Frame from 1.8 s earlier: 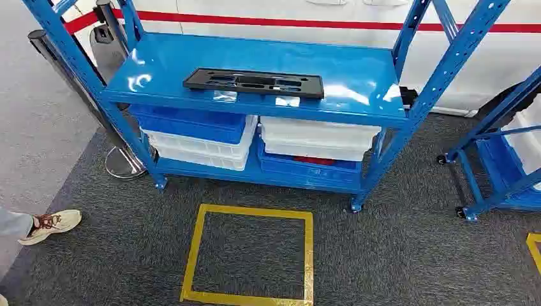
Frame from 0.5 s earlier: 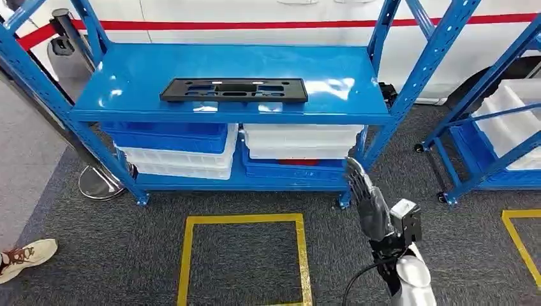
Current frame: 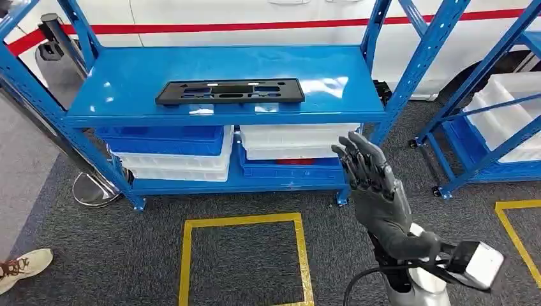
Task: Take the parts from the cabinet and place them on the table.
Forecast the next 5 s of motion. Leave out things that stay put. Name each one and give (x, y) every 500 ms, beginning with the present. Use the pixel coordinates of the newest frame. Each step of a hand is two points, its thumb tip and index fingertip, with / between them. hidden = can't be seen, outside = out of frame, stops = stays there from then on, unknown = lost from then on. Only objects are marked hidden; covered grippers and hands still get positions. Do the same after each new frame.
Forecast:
black license plate bracket: (231, 91) (238, 93) (244, 96) (249, 99) (249, 108) (244, 121) (240, 134) (236, 146) (231, 158) (232, 163) (227, 164)
right robot hand: (434, 242)/(353, 133) (490, 299)/(404, 194) (444, 271)/(359, 174) (399, 244)/(313, 154) (380, 234)/(296, 148) (379, 238)/(298, 152) (378, 241)/(299, 156) (339, 245)/(283, 160) (275, 248)/(255, 164) (214, 239)/(206, 169) (202, 216)/(180, 165)

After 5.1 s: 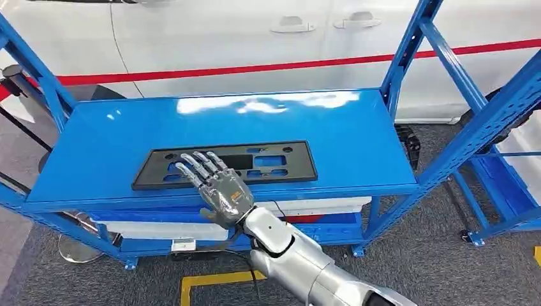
black license plate bracket: (226, 164) (226, 166) (227, 165) (229, 164) (230, 163) (231, 164) (228, 165) (221, 167) (230, 168) (249, 126) (267, 83)
right robot hand: (201, 211)/(177, 164) (213, 210)/(191, 166) (218, 202)/(198, 158) (224, 194)/(205, 149) (228, 188)/(211, 144) (229, 188)/(214, 151) (236, 188)/(225, 158) (250, 188)/(242, 162) (252, 187)/(246, 164) (257, 166)/(262, 146) (263, 145)/(279, 128)

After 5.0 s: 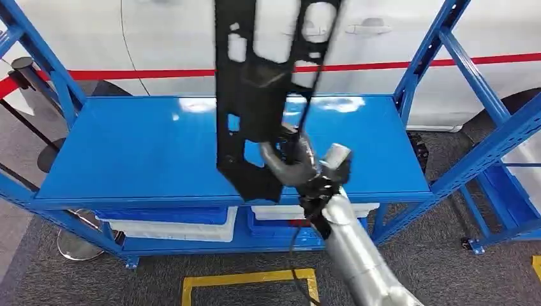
black license plate bracket: (267, 83) (309, 101) (286, 131) (287, 137) (285, 142) (283, 148) (278, 152) (273, 156) (270, 160) (269, 164) (264, 169)
right robot hand: (263, 145)/(279, 128) (281, 193)/(306, 162) (252, 249)/(283, 216) (254, 263)/(286, 228) (256, 266)/(287, 227) (259, 269)/(289, 225) (256, 274)/(288, 227) (254, 279)/(286, 230) (253, 284)/(286, 232) (254, 287)/(286, 232) (248, 290)/(274, 226)

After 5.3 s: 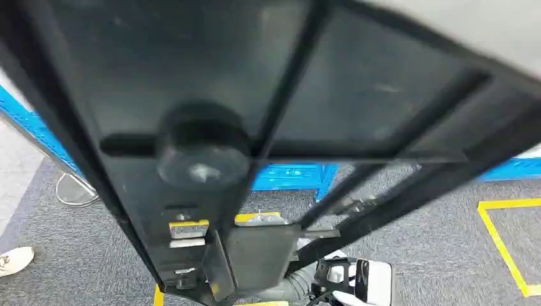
black license plate bracket: (260, 172) (249, 184) (245, 189) (238, 186) (216, 192) (206, 222) (199, 246) (194, 242) (183, 241) (176, 247) (161, 232)
right robot hand: (245, 292)/(266, 221) (239, 294)/(252, 224) (236, 296)/(245, 234) (234, 294)/(246, 227) (230, 291)/(246, 232) (235, 298)/(248, 243) (239, 302)/(250, 251) (240, 301)/(250, 249) (239, 301)/(250, 248) (236, 302)/(246, 251) (222, 302)/(231, 252)

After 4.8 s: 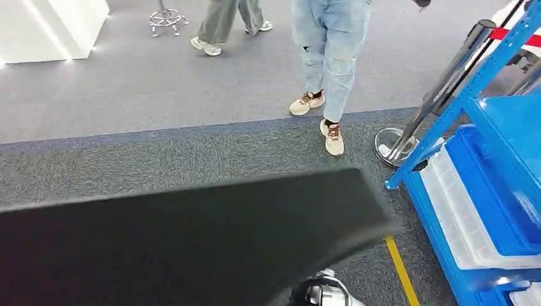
black license plate bracket: (169, 262) (148, 186) (152, 243) (155, 247) (159, 250) (160, 245) (165, 238) (165, 237) (171, 232) (189, 220) (202, 214)
right robot hand: (230, 304)/(240, 255) (211, 299)/(218, 247) (224, 303)/(237, 254) (228, 302)/(239, 255) (231, 302)/(242, 256) (234, 302)/(244, 255) (236, 302)/(248, 252) (236, 301)/(248, 250) (238, 300)/(250, 249) (244, 299)/(257, 246) (249, 299)/(263, 244)

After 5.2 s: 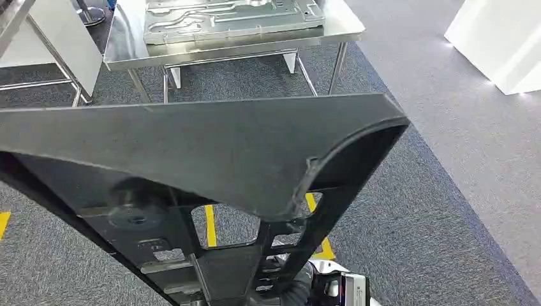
black license plate bracket: (207, 211) (212, 211) (217, 211) (220, 214) (223, 217) (232, 215) (239, 217) (244, 212) (250, 206) (256, 201) (260, 193)
right robot hand: (251, 298)/(265, 243) (253, 299)/(265, 243) (255, 299)/(265, 242) (256, 300)/(263, 243) (258, 301)/(263, 246) (260, 300)/(266, 243) (263, 300)/(266, 243) (265, 300)/(268, 243) (267, 300)/(269, 242) (268, 299)/(272, 240) (268, 297)/(274, 238)

